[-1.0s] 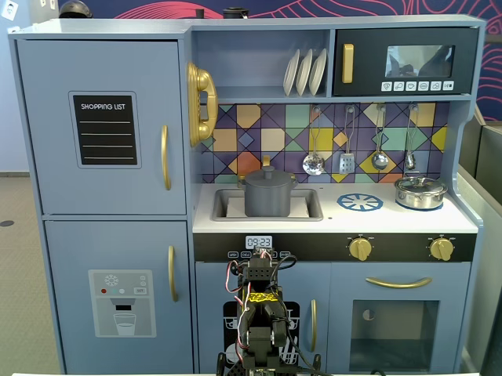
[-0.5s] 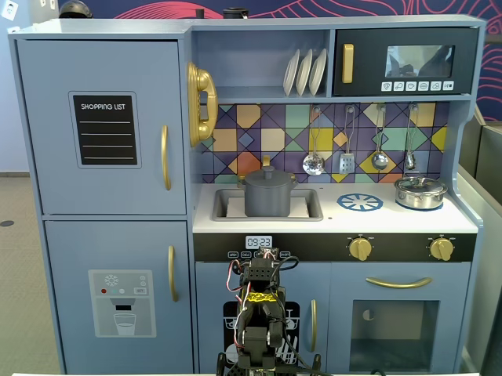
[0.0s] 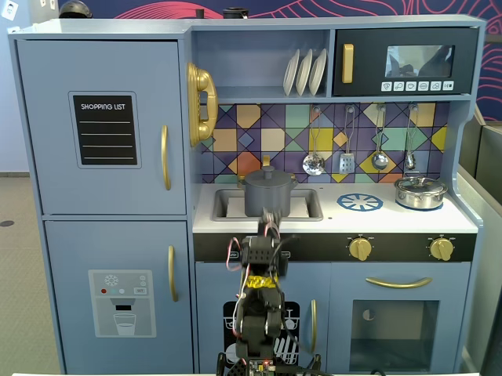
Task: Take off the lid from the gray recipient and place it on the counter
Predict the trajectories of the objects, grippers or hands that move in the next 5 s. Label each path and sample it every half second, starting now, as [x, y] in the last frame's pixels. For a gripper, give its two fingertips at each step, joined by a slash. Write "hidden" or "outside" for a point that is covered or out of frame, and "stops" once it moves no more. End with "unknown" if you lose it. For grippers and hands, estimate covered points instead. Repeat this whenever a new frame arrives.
gray pot lid: [267, 176] [267, 176] [267, 176] [267, 176] [268, 175] [273, 167] [322, 174] [355, 191] [359, 209] stops
black robot gripper: [267, 246]/[274, 246] [259, 189]/[271, 189] [254, 174]/[274, 174] [257, 171]/[274, 171] [264, 169]/[275, 169] [269, 161]/[279, 161] [317, 167]/[327, 169] [350, 184]/[360, 187] [354, 202]/[363, 204] [356, 199]/[373, 203] [298, 194]/[314, 197]

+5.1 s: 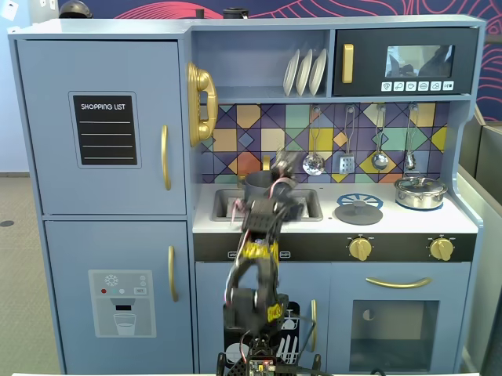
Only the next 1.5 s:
black robot gripper: [283, 193]/[299, 196] [277, 224]/[289, 226] [271, 255]/[280, 256] [266, 280]/[272, 280]

